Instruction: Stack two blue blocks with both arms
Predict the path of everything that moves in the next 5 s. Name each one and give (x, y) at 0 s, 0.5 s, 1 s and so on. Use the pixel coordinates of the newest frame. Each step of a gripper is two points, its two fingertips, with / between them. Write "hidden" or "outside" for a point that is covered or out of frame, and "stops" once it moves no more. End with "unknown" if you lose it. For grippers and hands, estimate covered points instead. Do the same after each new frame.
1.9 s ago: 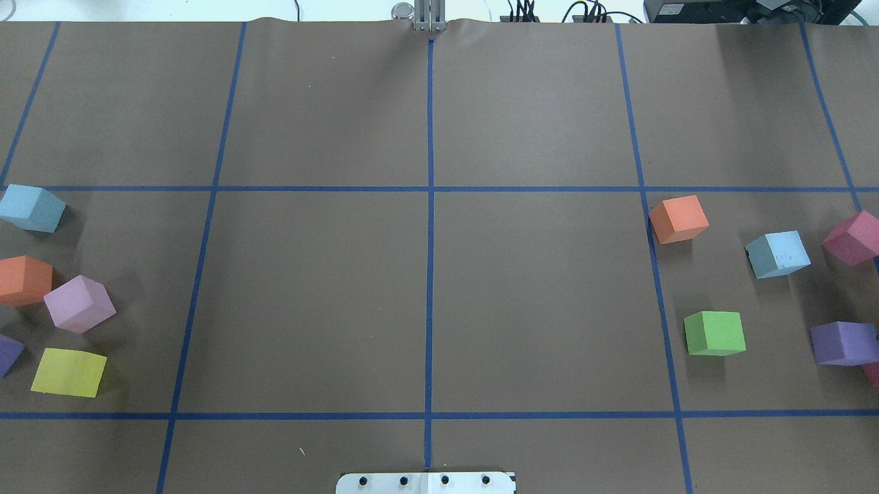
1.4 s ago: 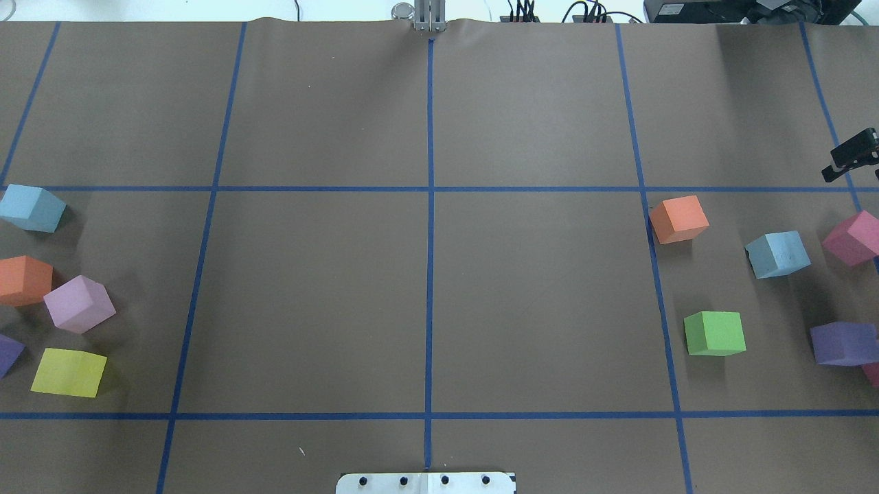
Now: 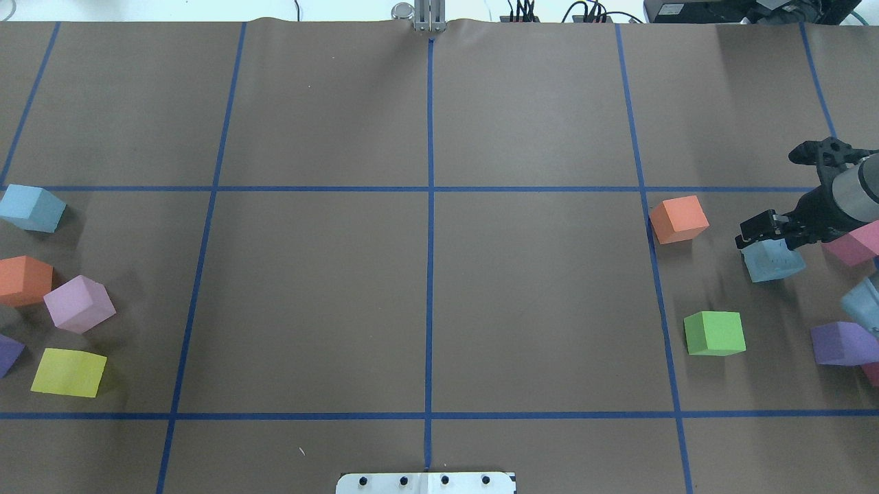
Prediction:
light blue block: (773, 258) (769, 260) (768, 261) (767, 261) (767, 262) (766, 262) (774, 263) (773, 265) (767, 267) (762, 266) (733, 239)
robot's right gripper: (738, 243)/(783, 244) (742, 239)/(787, 241) (773, 250)/(818, 242) (767, 243)/(812, 234) (761, 248)/(808, 238) (753, 256)/(799, 246) (747, 260)/(793, 250) (744, 260)/(790, 250) (743, 258)/(778, 251) (741, 256)/(767, 251) (724, 208)/(752, 207)

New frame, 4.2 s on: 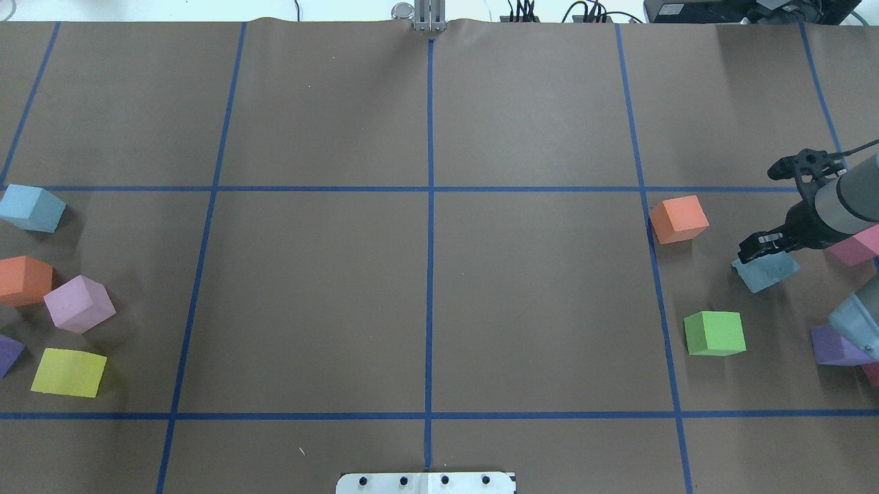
light blue block: (765, 268) (759, 264) (706, 211) (558, 234) (476, 260) (451, 264) (444, 269) (436, 270) stops
robot's left gripper: outside outside outside outside outside outside/(10, 154) outside/(37, 169) outside/(40, 174) outside/(47, 178) outside/(46, 190) (9, 192)/(56, 199)
robot's right gripper: (743, 258)/(774, 252) (739, 243)/(766, 238) (662, 188)/(693, 187) (523, 218)/(555, 221) (458, 244)/(489, 249) (433, 248)/(463, 253) (430, 254)/(459, 258) (419, 256)/(447, 261) (406, 248)/(452, 257) (401, 227)/(453, 239) (416, 204)/(471, 217)

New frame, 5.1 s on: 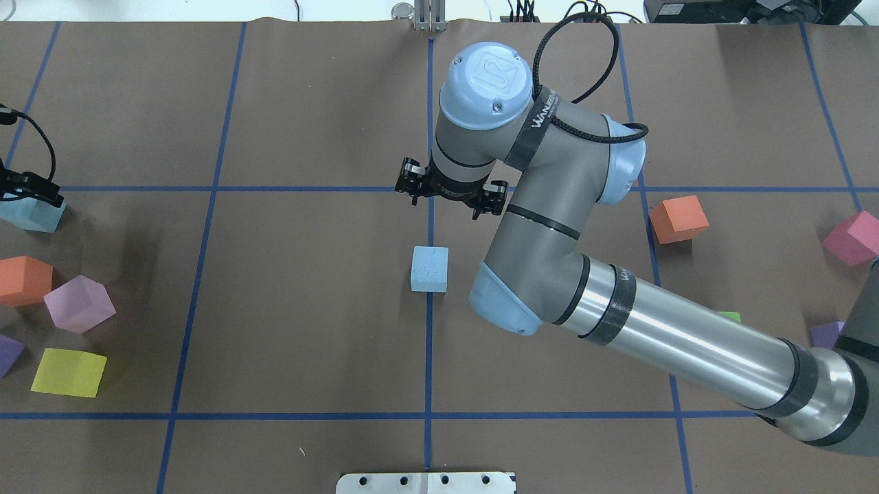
light blue block: (32, 207) (34, 208) (58, 205) (142, 193) (226, 181) (328, 214) (401, 242) (430, 252) stops
robot's left gripper: (11, 193)/(58, 200) (24, 199)/(61, 205) (51, 192)/(80, 196) (93, 157)/(126, 156) (214, 174)/(249, 165) (314, 210)/(348, 201) (389, 235)/(422, 226) (410, 246)/(441, 237) (411, 249)/(442, 241) (378, 219)/(434, 207) (185, 114)/(249, 112)
robot's right gripper: (419, 201)/(474, 214) (460, 179)/(515, 191) (517, 171)/(571, 176) (600, 156)/(653, 153) (685, 146)/(737, 138) (723, 145)/(771, 139) (736, 149)/(783, 143) stops

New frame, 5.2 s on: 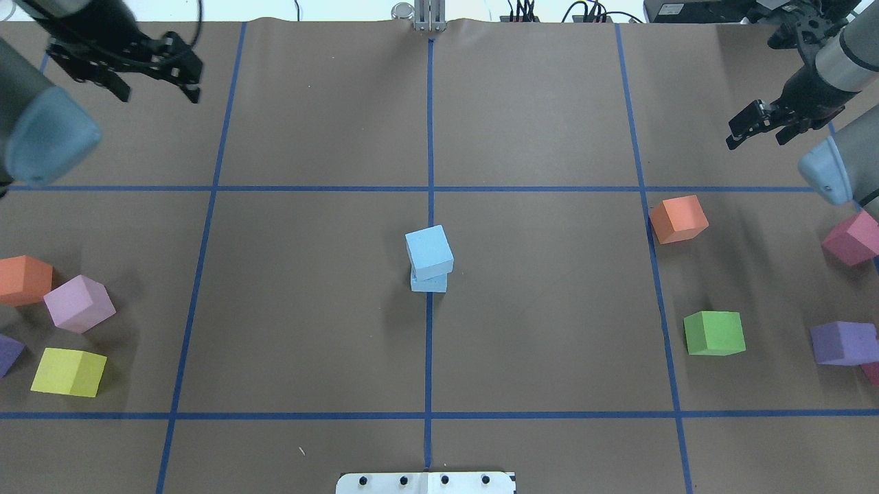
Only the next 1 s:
robot's left gripper: (107, 91)/(171, 95) outside outside
robot's right gripper: (731, 145)/(777, 140) (737, 139)/(783, 134) (754, 137)/(802, 133)

